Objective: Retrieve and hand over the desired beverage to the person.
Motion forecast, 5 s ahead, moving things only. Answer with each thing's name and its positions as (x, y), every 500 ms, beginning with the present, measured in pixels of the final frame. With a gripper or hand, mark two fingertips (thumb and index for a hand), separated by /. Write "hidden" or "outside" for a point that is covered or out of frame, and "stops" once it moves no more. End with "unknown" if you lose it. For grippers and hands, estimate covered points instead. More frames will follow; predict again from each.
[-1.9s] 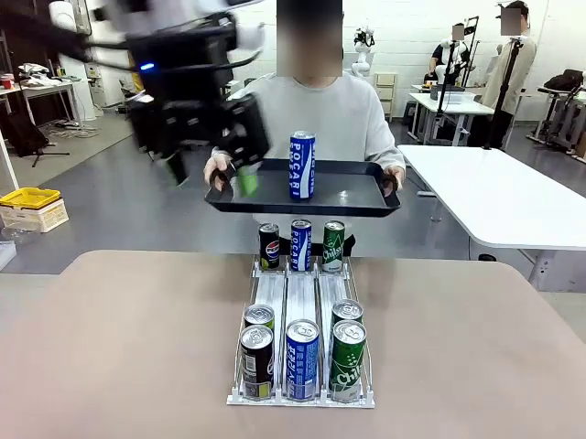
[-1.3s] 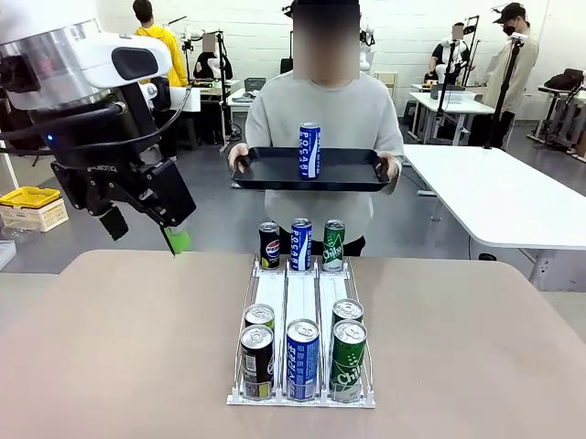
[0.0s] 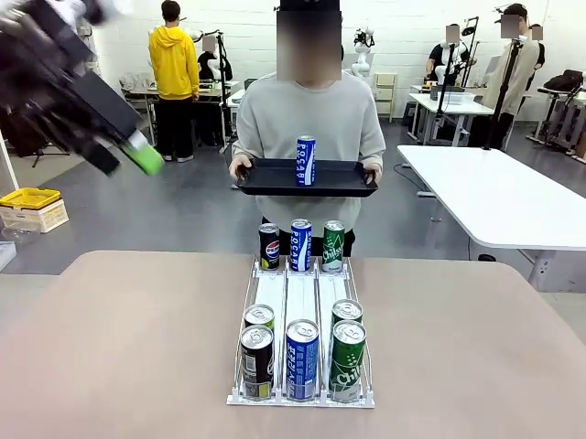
black Pepsi can: (269, 246) (269, 246) (269, 246) (269, 246) (269, 246) (268, 222) (265, 174) (265, 161) (269, 190) (272, 234) (270, 248)
human hand on the left: (250, 166)/(241, 178) (249, 167)/(239, 181) (251, 168)/(240, 185) (260, 191)/(259, 205) (266, 223)/(283, 229) (260, 202)/(280, 208) (255, 151)/(279, 157) (256, 134)/(280, 141) (261, 166)/(283, 173) (264, 213)/(284, 220) (259, 219)/(273, 228)
robot's left gripper: (147, 159)/(113, 165) (12, 94)/(7, 120) outside outside stops

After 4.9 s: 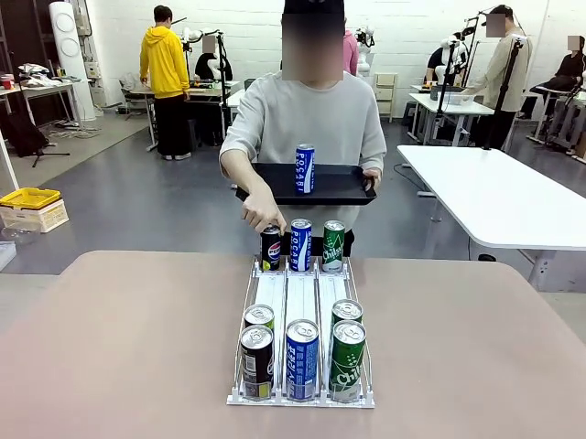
black serving tray: (306, 185) (304, 185) (299, 187) (295, 189) (296, 186) (303, 182) (307, 181) stops
blue Pocari Sweat can: (305, 169) (303, 169) (298, 171) (294, 173) (294, 170) (301, 165) (306, 164) (308, 163) stops
human hand on the left: (264, 228)/(283, 234) (238, 184)/(232, 201) (234, 172)/(228, 189) (231, 172)/(228, 190) (232, 169)/(229, 186) (242, 166)/(236, 181) (246, 165)/(241, 179) outside outside outside outside
robot's left gripper: outside outside (3, 109)/outside (156, 224)/(106, 212) (233, 258)/(168, 256) (254, 275)/(192, 278) (256, 273)/(193, 277) (266, 305)/(202, 303) (272, 333)/(211, 327) (284, 345)/(226, 342) (281, 344)/(224, 342)

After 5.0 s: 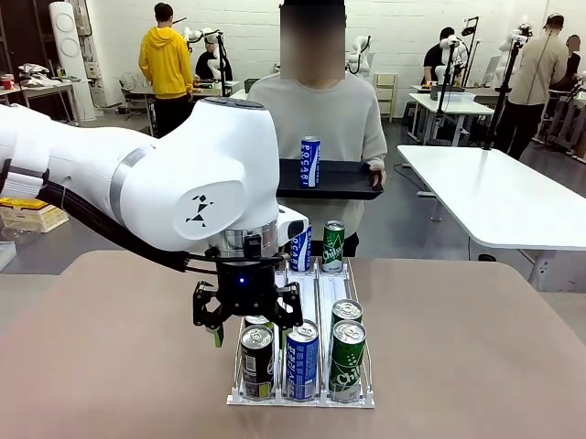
black Pepsi can: (257, 362) (257, 362) (257, 362) (257, 362) (257, 362) (257, 362) (257, 362) (252, 346) (239, 273) (237, 189) (242, 191)
black Pepsi can: (260, 339) (260, 339) (260, 339) (260, 339) (260, 339) (260, 339) (260, 339) (259, 344) (256, 362) stops
human hand on the right: (371, 167)/(375, 184) (371, 167)/(375, 184) (371, 168)/(376, 185) (372, 168)/(376, 185) (372, 168)/(376, 185) (371, 168)/(376, 185) (371, 168)/(375, 184) (372, 167)/(376, 184) (374, 166)/(377, 187) (371, 163)/(375, 187) (375, 170)/(382, 194)
robot's left gripper: (281, 344)/(224, 342) (281, 340)/(225, 340) (279, 345)/(225, 345) (281, 345)/(228, 344) (279, 345)/(233, 344) (275, 349)/(241, 348) (269, 350)/(248, 349) (270, 340)/(237, 338) (256, 244)/(216, 243) (254, 165)/(213, 169) (265, 171)/(226, 174)

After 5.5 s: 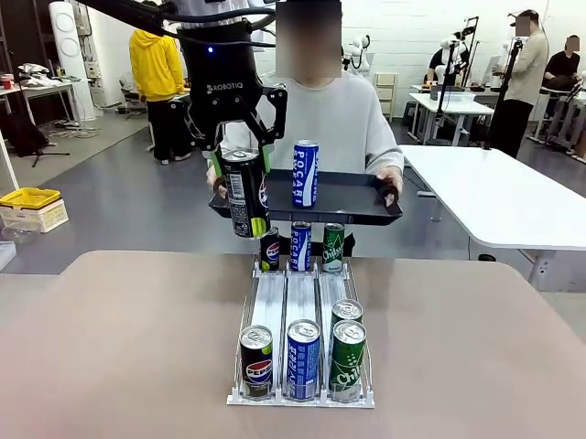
black serving tray: (305, 197) (305, 205) (304, 214) (304, 221) (304, 221) (305, 221) (305, 222) (303, 224) (302, 226) (312, 218) (329, 203)
blue Pocari Sweat can: (305, 174) (304, 182) (304, 191) (303, 198) (303, 198) (303, 198) (303, 199) (301, 202) (300, 205) (310, 198) (327, 182)
black Pepsi can: (246, 193) (247, 193) (247, 192) (248, 192) (253, 193) (259, 194) (263, 196) (264, 205) (264, 213) (277, 206) (298, 190)
human hand on the left: (223, 178)/(223, 196) (221, 185)/(220, 204) (219, 191)/(217, 213) (218, 197)/(215, 220) (216, 199)/(216, 221) (215, 201)/(216, 222) (214, 203)/(216, 224) (213, 206)/(215, 226) (213, 208)/(215, 229) (223, 201)/(225, 221) (241, 189)/(244, 207)
human hand on the right: (379, 177)/(389, 202) (380, 183)/(391, 211) (381, 189)/(392, 219) (382, 194)/(394, 226) (381, 194)/(393, 225) (381, 194)/(393, 224) (381, 195)/(393, 224) (380, 198)/(391, 227) (380, 201)/(390, 230) (384, 193)/(395, 221) (390, 179)/(404, 203)
robot's left gripper: (264, 170)/(225, 174) (264, 170)/(225, 174) (264, 170)/(225, 174) (261, 163)/(224, 165) (269, 154)/(238, 156) (273, 164)/(245, 166) (278, 182)/(250, 183) (281, 190)/(245, 191) (284, 188)/(243, 188) (286, 186)/(241, 186) (273, 162)/(221, 159)

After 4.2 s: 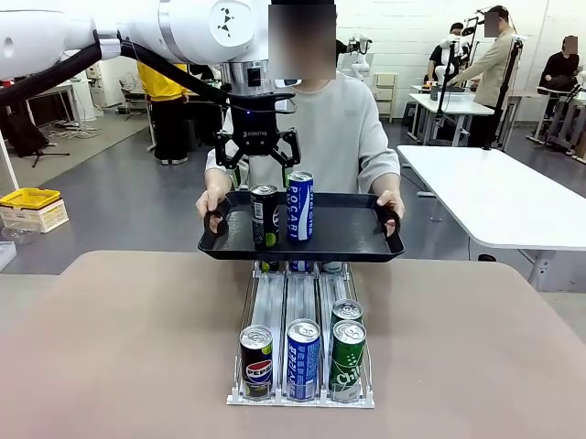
black serving tray: (301, 227) (318, 212) (335, 198) (353, 183) (391, 173) (415, 165) (435, 169) (457, 178) (480, 187) (500, 196) (509, 201)
blue Pocari Sweat can: (299, 207) (316, 191) (334, 176) (351, 161) (394, 153) (418, 148) (438, 153) (461, 163) (485, 173) (506, 183) (516, 188)
black Pepsi can: (265, 216) (285, 200) (306, 184) (327, 168) (381, 162) (416, 156) (444, 161) (473, 171) (501, 181) (523, 192) (532, 197)
human hand on the left: (212, 209)/(214, 230) (230, 196)/(233, 216) (248, 184)/(251, 202) (266, 171)/(269, 187) (325, 169)/(335, 187) (374, 168)/(385, 183) (418, 176)/(425, 188) (462, 189)/(463, 200) (500, 201)/(502, 211) (525, 211)/(535, 221) (536, 218)/(546, 228)
human hand on the right: (380, 202)/(389, 231) (386, 187)/(398, 214) (392, 173)/(407, 196) (398, 158)/(417, 178) (415, 149)/(431, 162) (414, 141)/(425, 147) (417, 145)/(426, 148) (431, 155)/(439, 160) (448, 164)/(455, 170) (467, 172)/(473, 177) (477, 177)/(481, 182)
robot's left gripper: (286, 186)/(241, 187) (284, 185)/(239, 185) (253, 149)/(195, 143) (197, 223)/(143, 213) (187, 259)/(137, 248) (188, 258)/(137, 247) (187, 257)/(138, 246) (71, 192)/(66, 190) outside outside outside

